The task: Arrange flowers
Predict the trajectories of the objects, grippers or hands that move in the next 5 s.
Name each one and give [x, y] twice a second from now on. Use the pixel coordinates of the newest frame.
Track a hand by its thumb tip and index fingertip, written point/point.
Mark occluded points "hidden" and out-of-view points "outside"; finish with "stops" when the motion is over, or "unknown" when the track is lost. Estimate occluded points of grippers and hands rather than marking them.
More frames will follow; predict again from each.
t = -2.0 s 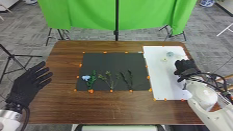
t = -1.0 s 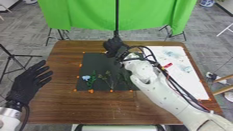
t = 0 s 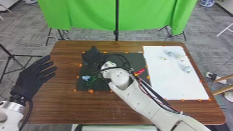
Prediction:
left robot hand: [42, 80]/[55, 74] [43, 80]/[55, 73] [43, 80]/[56, 73] [42, 80]/[55, 74] [41, 81]/[54, 75] [40, 83]/[53, 77] [38, 85]/[51, 78] stops
right robot hand: [87, 63]/[84, 59] [91, 64]/[87, 59] [91, 65]/[86, 60] [90, 63]/[85, 57] [90, 61]/[84, 54] [95, 54]/[90, 45] [154, 46]/[155, 32] [190, 60]/[194, 47] [190, 70]/[193, 59] [187, 72]/[189, 64] [183, 70]/[186, 65]

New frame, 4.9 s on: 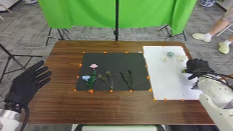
pale blue flower head: [186, 70] [177, 63] [145, 50] [112, 56] [104, 66] [102, 70] stops
right robot hand: [185, 71]/[187, 67] [176, 64]/[179, 60] [145, 53]/[146, 48] [114, 59]/[110, 52] [106, 67]/[102, 62] [104, 70]/[99, 65] [107, 62]/[103, 54] [134, 53]/[134, 43] [162, 52]/[164, 41] [165, 59]/[167, 52] [164, 61]/[166, 55]

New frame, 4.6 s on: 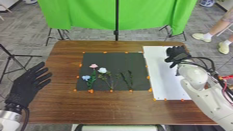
small cream flower head: [165, 59] hidden hidden hidden hidden hidden [112, 72] [115, 73] [117, 75] stops
right robot hand: [165, 60]/[168, 54] [164, 61]/[165, 55] [162, 61]/[163, 56] [151, 59]/[151, 53] [140, 58]/[139, 52] [127, 66]/[125, 60] [114, 74]/[110, 67] [116, 74]/[111, 67] [118, 68]/[116, 59] [139, 66]/[138, 59] [160, 65]/[160, 58]

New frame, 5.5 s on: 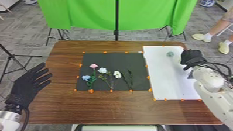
large white flower head: [181, 59] [182, 59] [183, 62] [180, 60] [152, 53] [127, 57] [127, 64] stops
right robot hand: [181, 63]/[182, 57] [178, 62]/[182, 52] [178, 67]/[181, 58] [176, 63]/[179, 56] [148, 55]/[150, 48] [123, 59]/[123, 53] [123, 65]/[123, 58] [122, 65]/[123, 56] [141, 56]/[142, 43] [165, 57]/[166, 45] [168, 59]/[170, 51]

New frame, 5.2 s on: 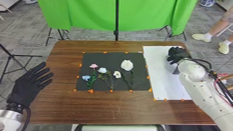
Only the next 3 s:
teal flower head: [170, 56] [158, 57] [147, 67] [143, 72] [140, 77] [138, 79] [138, 86]
right robot hand: [168, 59]/[170, 53] [157, 60]/[158, 55] [147, 70]/[147, 64] [144, 75]/[144, 69] [141, 80]/[140, 73] [139, 82]/[137, 74] [145, 66]/[142, 53]

